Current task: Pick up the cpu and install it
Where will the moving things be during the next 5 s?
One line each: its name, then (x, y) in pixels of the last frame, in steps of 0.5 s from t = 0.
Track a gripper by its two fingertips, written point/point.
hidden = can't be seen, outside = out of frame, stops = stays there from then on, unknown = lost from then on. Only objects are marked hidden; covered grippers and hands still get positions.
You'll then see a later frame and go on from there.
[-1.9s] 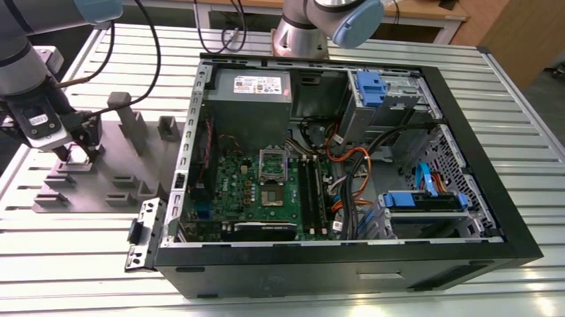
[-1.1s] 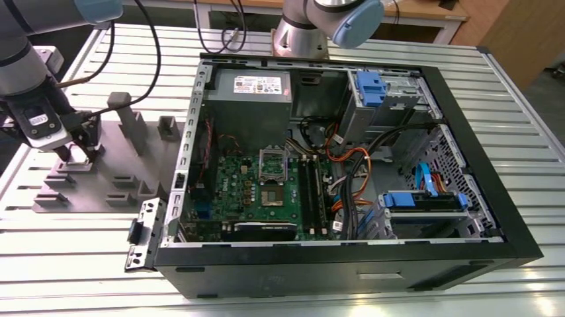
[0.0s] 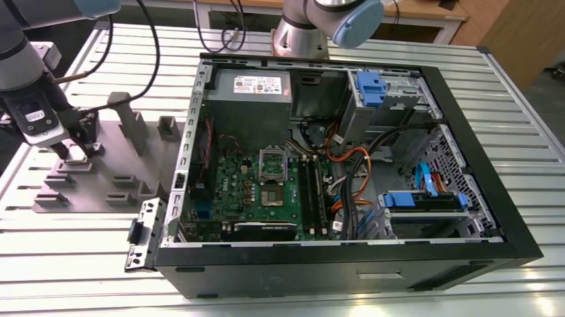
silver CPU chip: (76, 154) (74, 151) (71, 148) (69, 145) (67, 143) (67, 143) (67, 142) (65, 141) (64, 139) stops
gripper: (95, 159)/(73, 161) (93, 157)/(71, 159) (91, 154)/(68, 156) (88, 151)/(65, 152) (87, 150)/(64, 151) (87, 149)/(64, 151) (86, 149)/(63, 150) (85, 147)/(62, 149) stops

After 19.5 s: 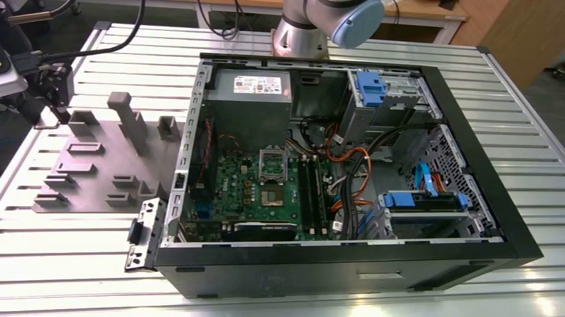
silver CPU chip: (47, 119) (47, 118) (46, 116) (44, 114) (42, 112) (41, 110) (40, 109) (39, 108) stops
gripper: (69, 127)/(44, 128) (69, 127)/(44, 128) (68, 125)/(43, 126) (66, 123)/(40, 123) (64, 121)/(38, 121) (63, 119)/(37, 119) (62, 118)/(36, 118) (61, 116)/(35, 117) stops

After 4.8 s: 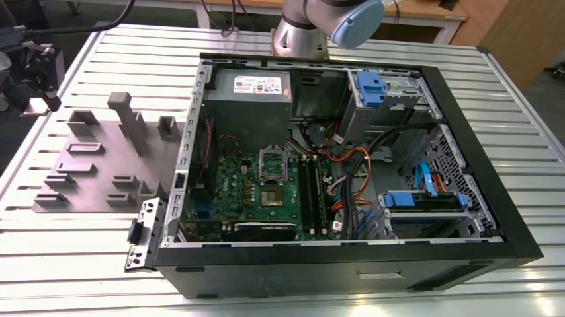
silver CPU chip: (36, 106) (36, 106) (36, 106) (39, 106) (40, 106) (40, 106) (38, 104) (36, 101) (34, 97) (32, 95) (30, 93)
gripper: (59, 114)/(33, 115) (59, 114)/(32, 114) (59, 114)/(33, 114) (62, 114)/(35, 114) (63, 114)/(36, 114) (63, 114)/(36, 114) (62, 112)/(35, 113) (60, 110)/(32, 110) (57, 106)/(29, 107) (54, 103)/(26, 103) (53, 102)/(25, 102)

